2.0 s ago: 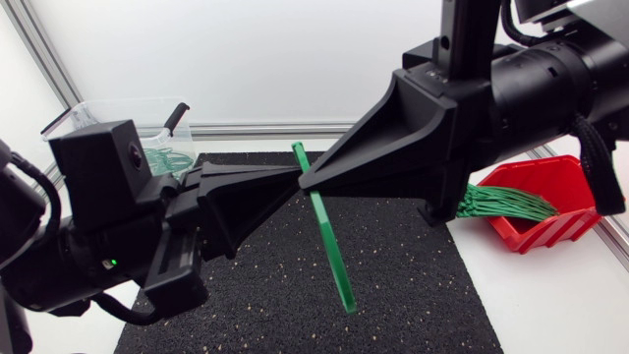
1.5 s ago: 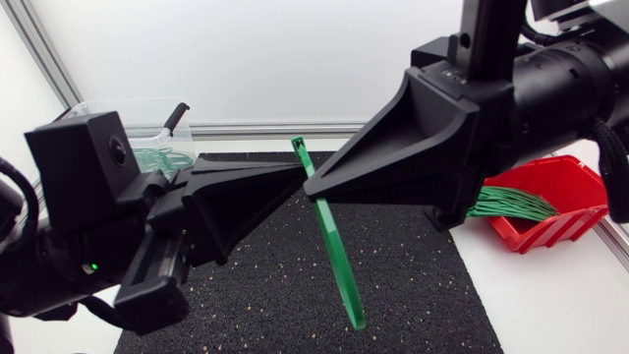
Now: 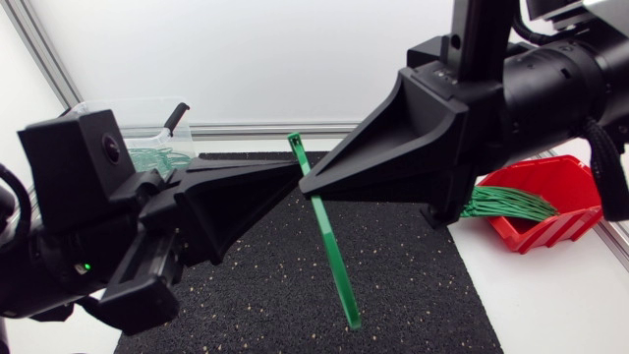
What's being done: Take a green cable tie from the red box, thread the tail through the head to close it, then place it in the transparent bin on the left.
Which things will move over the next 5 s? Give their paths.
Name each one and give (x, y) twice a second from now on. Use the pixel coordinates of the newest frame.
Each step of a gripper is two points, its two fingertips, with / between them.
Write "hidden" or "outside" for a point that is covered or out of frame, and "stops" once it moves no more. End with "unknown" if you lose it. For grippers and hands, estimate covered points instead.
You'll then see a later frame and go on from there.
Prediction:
green cable tie: (327, 233) (330, 237) (330, 237) (327, 233) (324, 232) (321, 234) (323, 241) (321, 255) (317, 257) (313, 259) (311, 261)
robot's left gripper: (309, 172)/(309, 172) (310, 177)/(310, 177) (313, 180)/(313, 180) (307, 172)/(307, 172) (310, 175)/(310, 175) (311, 176)/(311, 177) (310, 189)/(310, 189) (313, 207)/(313, 207) (304, 196)/(305, 196) (299, 210)/(299, 210) (305, 231)/(305, 231)
robot's right gripper: (294, 192)/(294, 192) (294, 186)/(294, 186) (297, 184)/(297, 184) (297, 189)/(297, 189) (290, 189)/(290, 189) (288, 190)/(288, 190) (294, 179)/(294, 179) (290, 181)/(290, 181) (287, 171)/(298, 197) (321, 114)/(334, 171) (308, 152)/(319, 194)

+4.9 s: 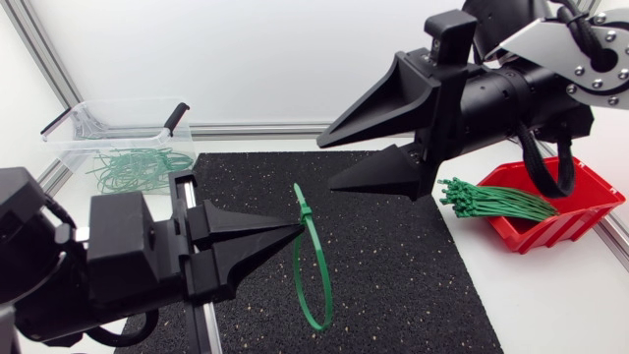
green cable tie: (312, 262) (310, 259) (309, 257) (311, 260) (314, 263) (321, 268) (333, 274) (345, 280) (303, 223) (190, 131) (86, 45)
robot's left gripper: (304, 230)/(304, 230) (305, 230)/(305, 230) (305, 230)/(306, 230) (309, 234)/(309, 234) (311, 236)/(311, 236) (313, 238)/(313, 239) (318, 243)/(318, 244) (341, 267)/(341, 267) (302, 213)/(302, 213) (181, 139)/(181, 139) (69, 37)/(69, 37)
robot's right gripper: (312, 141)/(323, 188) (289, 192)/(297, 211) (301, 181)/(306, 199) (301, 183)/(306, 199) (298, 203)/(302, 214) (305, 204)/(305, 205) (305, 205)/(306, 205) (308, 208)/(308, 208) (332, 181)/(335, 190) (338, 209)/(366, 205) (349, 219)/(381, 206)

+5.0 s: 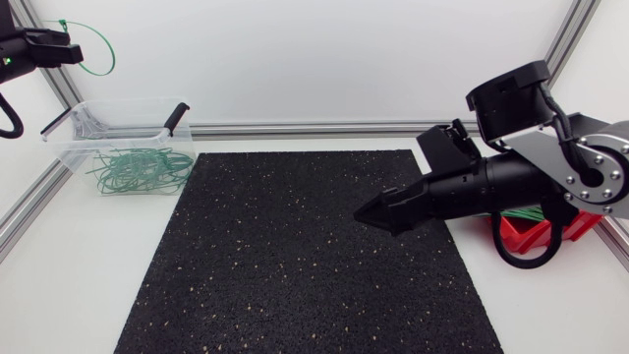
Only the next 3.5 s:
green cable tie: (86, 45) (133, 169) stops
robot's left gripper: (69, 37)/(69, 37) (79, 97)/(92, 98) (81, 106)/(124, 107) (64, 78)/(115, 75) (58, 126)/(114, 123) (57, 168)/(115, 167) (61, 198)/(119, 198) (75, 223)/(131, 225)
robot's right gripper: (349, 219)/(381, 206) (358, 224)/(391, 209) (369, 219)/(403, 203) (445, 171)/(488, 161) (498, 181)/(553, 170) (495, 202)/(553, 195) (490, 215)/(547, 213) (491, 214)/(548, 212)

